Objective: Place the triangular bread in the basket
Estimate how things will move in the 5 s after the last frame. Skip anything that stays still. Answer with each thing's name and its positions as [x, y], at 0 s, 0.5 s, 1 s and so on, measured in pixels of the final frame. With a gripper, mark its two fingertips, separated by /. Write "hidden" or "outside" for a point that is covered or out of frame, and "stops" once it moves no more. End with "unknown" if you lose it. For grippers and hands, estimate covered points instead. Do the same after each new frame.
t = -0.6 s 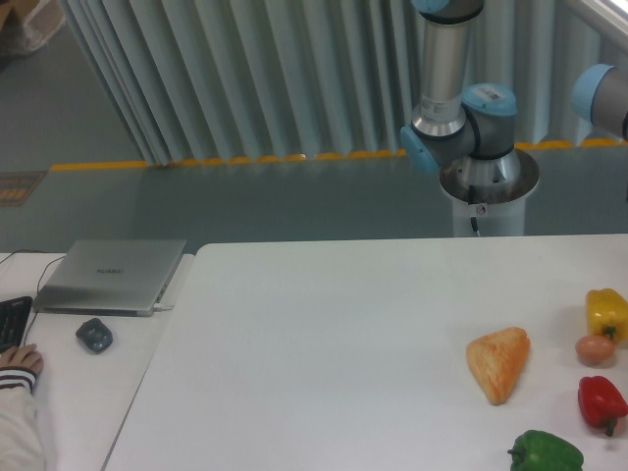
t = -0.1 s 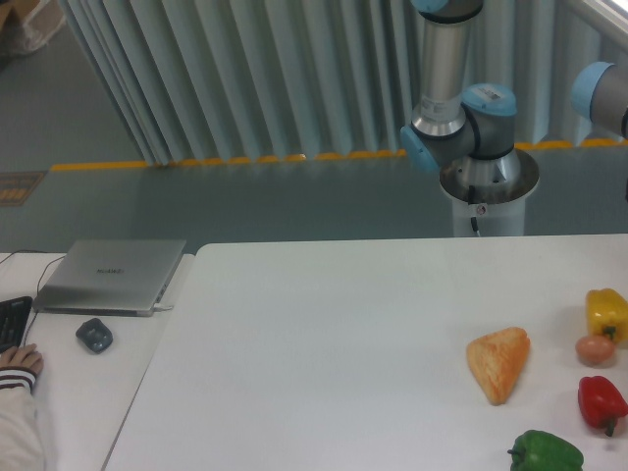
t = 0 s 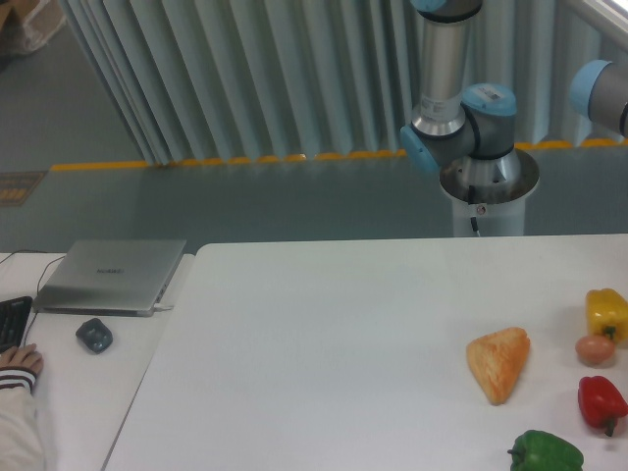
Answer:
triangular bread: [498, 363] [498, 363] [498, 363] [498, 363] [498, 363] [498, 363] [498, 363] [501, 355] [510, 342] [570, 301] [626, 276]
gripper: outside outside outside/[623, 260] [585, 302]/[554, 265] [538, 309]/[509, 273] [522, 347]/[491, 310] [518, 358]/[489, 324] [508, 366]/[488, 341] [511, 338]/[511, 338] [569, 292]/[569, 292] outside

